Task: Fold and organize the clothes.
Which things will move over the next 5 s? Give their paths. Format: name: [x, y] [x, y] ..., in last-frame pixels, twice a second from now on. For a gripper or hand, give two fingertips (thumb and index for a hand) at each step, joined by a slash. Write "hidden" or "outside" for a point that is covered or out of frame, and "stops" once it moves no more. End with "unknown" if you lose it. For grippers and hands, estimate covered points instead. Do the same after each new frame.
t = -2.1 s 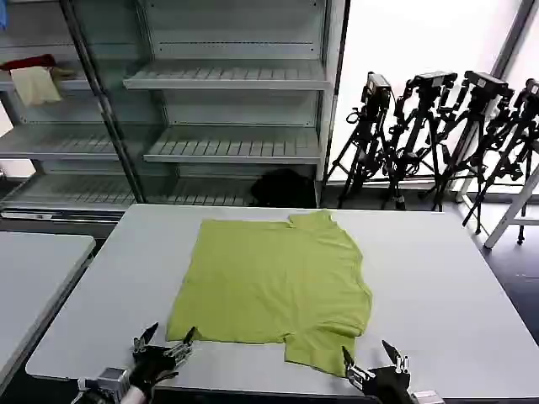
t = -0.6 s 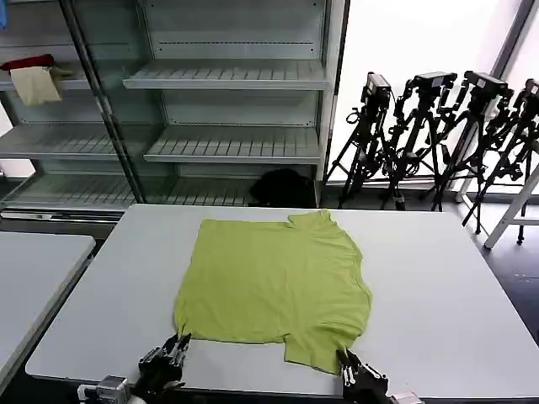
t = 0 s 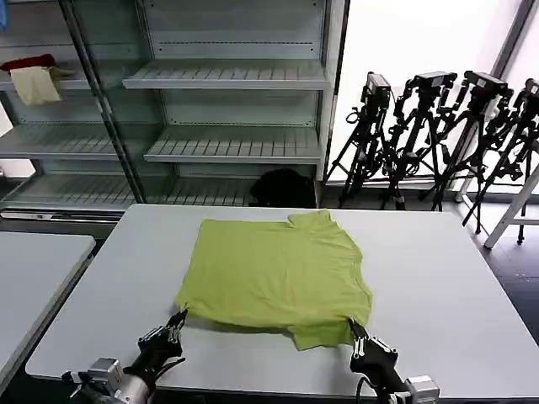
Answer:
green T-shirt: [275, 277] [276, 266] stops
robot's left gripper: [185, 308]/[185, 308] [190, 286]/[190, 286] [192, 278]/[193, 278] [191, 278]/[191, 278] [192, 280]/[193, 280] [193, 282]/[194, 282] [194, 280]/[194, 280] [195, 281]/[195, 281] [180, 279]/[208, 280] [166, 286]/[196, 287] [168, 294]/[197, 295]
robot's right gripper: [348, 314]/[348, 314] [347, 288]/[347, 288] [345, 265]/[345, 265] [331, 264]/[361, 259] [343, 280]/[343, 280] [340, 281]/[340, 281] [345, 273]/[345, 273] [336, 266]/[365, 263] [340, 275]/[369, 271] [347, 295]/[377, 291] [358, 301]/[358, 301]

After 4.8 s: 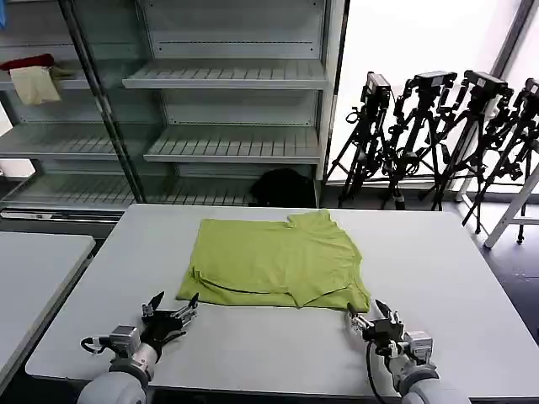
green T-shirt: [276, 263] [276, 263] [276, 265] [270, 278] [257, 299] [252, 310] stops
robot's left gripper: [168, 292]/[197, 293] [185, 297]/[185, 297] [187, 296]/[187, 296] [170, 306]/[170, 306] [148, 340]/[148, 340] [118, 351]/[155, 347] [131, 301]/[165, 299] [162, 253]/[190, 258] [157, 250]/[182, 254] [161, 252]/[185, 256] [164, 255]/[187, 259]
robot's right gripper: [357, 299]/[363, 298] [359, 303]/[359, 303] [360, 303]/[360, 303] [364, 312]/[364, 312] [358, 337]/[358, 337] [338, 358]/[372, 352] [341, 306]/[375, 303] [322, 240]/[349, 237] [304, 234]/[328, 231] [293, 237]/[317, 233] [301, 239]/[309, 237]

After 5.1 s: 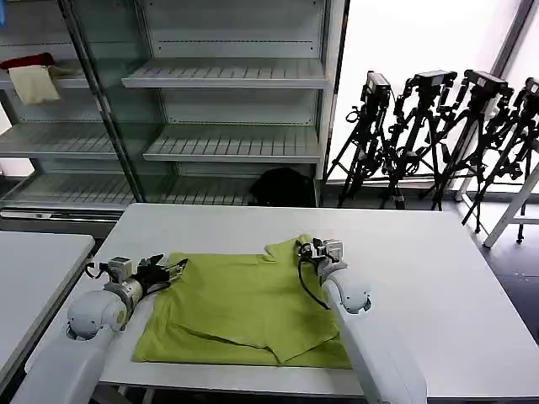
green T-shirt: [251, 310] [251, 310] [251, 307] [250, 314] [249, 322] [250, 325] [251, 328] [252, 328] [252, 328] stops
robot's left gripper: [169, 256]/[184, 258] [178, 259]/[178, 259] [175, 249]/[175, 249] [174, 250]/[174, 250] [161, 275]/[161, 275] [158, 294]/[158, 294] [154, 299]/[154, 299] [141, 297]/[170, 300] [141, 304]/[171, 305] [167, 312]/[167, 312] [173, 314]/[173, 314]
robot's right gripper: [304, 239]/[305, 239] [302, 237]/[302, 237] [304, 231]/[304, 231] [309, 241]/[309, 241] [320, 276]/[320, 276] [325, 297]/[325, 297] [324, 305]/[324, 305] [320, 310]/[350, 301] [343, 273]/[375, 270] [366, 236]/[398, 238] [376, 227]/[408, 230]

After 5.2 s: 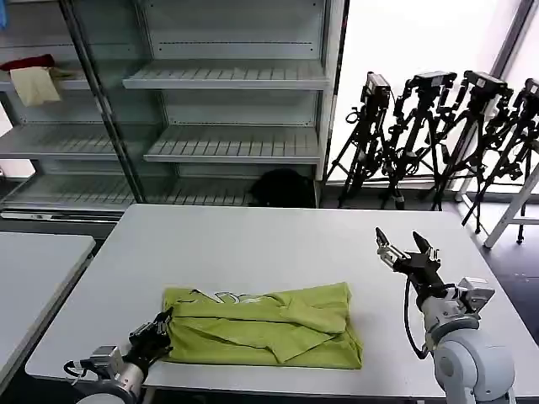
green T-shirt: [257, 328] [199, 316] [211, 316] [223, 318] [226, 319] [227, 319] [227, 319] [227, 319] [228, 319] [230, 318] [213, 311]
robot's left gripper: [172, 312]/[172, 312] [113, 277]/[113, 277] [146, 260]/[146, 260] [237, 281]/[237, 281] [247, 289]/[277, 296] [267, 303]/[298, 311] [211, 272]/[243, 276] [175, 291]/[204, 291] [180, 304]/[201, 303] [199, 305]/[199, 305] [187, 296]/[187, 296]
robot's right gripper: [378, 225]/[410, 227] [379, 226]/[411, 229] [380, 233]/[412, 235] [385, 239]/[417, 242] [384, 240]/[416, 243] [385, 240]/[417, 243] [382, 240]/[414, 242] [381, 240]/[413, 242] [383, 242]/[415, 245] [383, 243]/[415, 245] [387, 244]/[419, 246]

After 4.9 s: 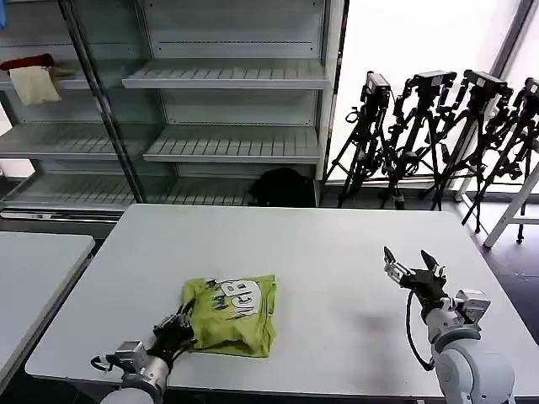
green T-shirt: [227, 316] [146, 288] [116, 272] [184, 280] [237, 273] [254, 270] stops
robot's left gripper: [195, 301]/[195, 301] [109, 271]/[109, 271] [103, 235]/[103, 235] [234, 277]/[235, 277] [261, 246]/[289, 255] [260, 214]/[290, 221] [189, 213]/[220, 216] [168, 244]/[199, 244] [164, 251]/[194, 249] [161, 254]/[192, 252] [162, 255]/[193, 254]
robot's right gripper: [386, 243]/[418, 245] [389, 247]/[420, 249] [394, 254]/[426, 257] [397, 267]/[429, 271] [380, 273]/[412, 275] [337, 264]/[365, 266] [284, 259]/[308, 264] [269, 268]/[296, 268] [289, 275]/[316, 269] [290, 277]/[297, 275] [294, 277]/[294, 277]

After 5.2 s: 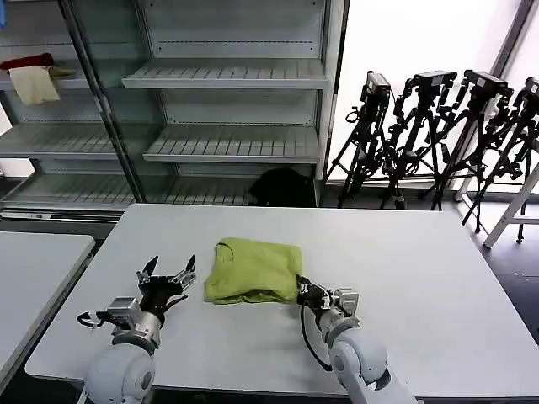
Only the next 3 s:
green T-shirt: [254, 270] [268, 273] [283, 276] [294, 278] stops
human hand: outside outside outside outside outside [479, 153]/[472, 160] [453, 157]/[446, 163]
robot's left gripper: [162, 256]/[193, 255] [164, 259]/[195, 257] [170, 261]/[200, 259] [165, 264]/[195, 263] [154, 265]/[182, 264] [151, 263]/[179, 261] [139, 265]/[168, 262]
robot's right gripper: [296, 275]/[296, 275] [311, 269]/[311, 269] [325, 272]/[351, 270] [369, 266]/[399, 264] [432, 275]/[467, 275] [457, 277]/[495, 278] [458, 277]/[495, 277]

